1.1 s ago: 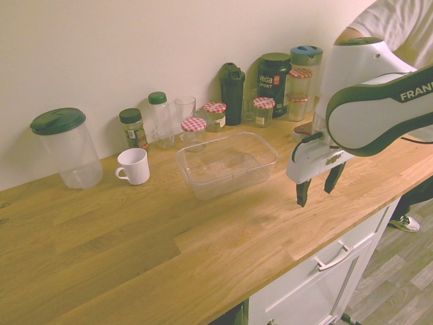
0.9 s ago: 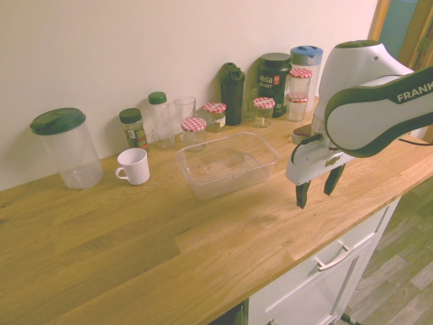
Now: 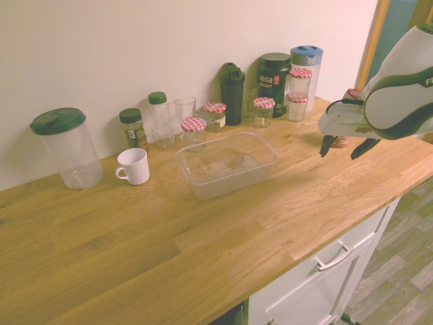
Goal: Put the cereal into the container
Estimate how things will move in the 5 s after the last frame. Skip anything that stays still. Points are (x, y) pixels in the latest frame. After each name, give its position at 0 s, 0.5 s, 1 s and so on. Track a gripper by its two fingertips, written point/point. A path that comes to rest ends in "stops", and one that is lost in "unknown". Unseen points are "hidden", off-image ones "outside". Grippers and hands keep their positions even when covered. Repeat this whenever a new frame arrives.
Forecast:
small cereal cup: (340, 134) (340, 134) (341, 134) (340, 132) (338, 129) (335, 128) (333, 127) (326, 120) (316, 108) (274, 116) (260, 133)
robot gripper: (322, 157)/(353, 159) (333, 140)/(362, 145) (331, 135)/(359, 139) (327, 133)/(353, 136) (323, 131)/(349, 133) (322, 130)/(348, 132) (322, 129)/(344, 131) (316, 121)/(338, 121) (304, 110)/(329, 108) (261, 120)/(286, 115) (249, 139)/(271, 131)

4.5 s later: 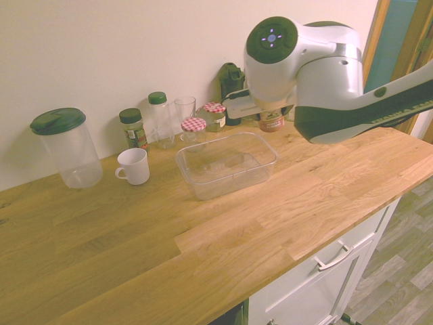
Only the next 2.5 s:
small cereal cup: (271, 116) (259, 135) (247, 153) (246, 156) (246, 158) (245, 162)
robot gripper: (258, 121)/(283, 115) (248, 140)/(270, 133) (237, 159)/(257, 150) (236, 164)/(256, 153) (236, 167)/(258, 156) (235, 173)/(260, 160)

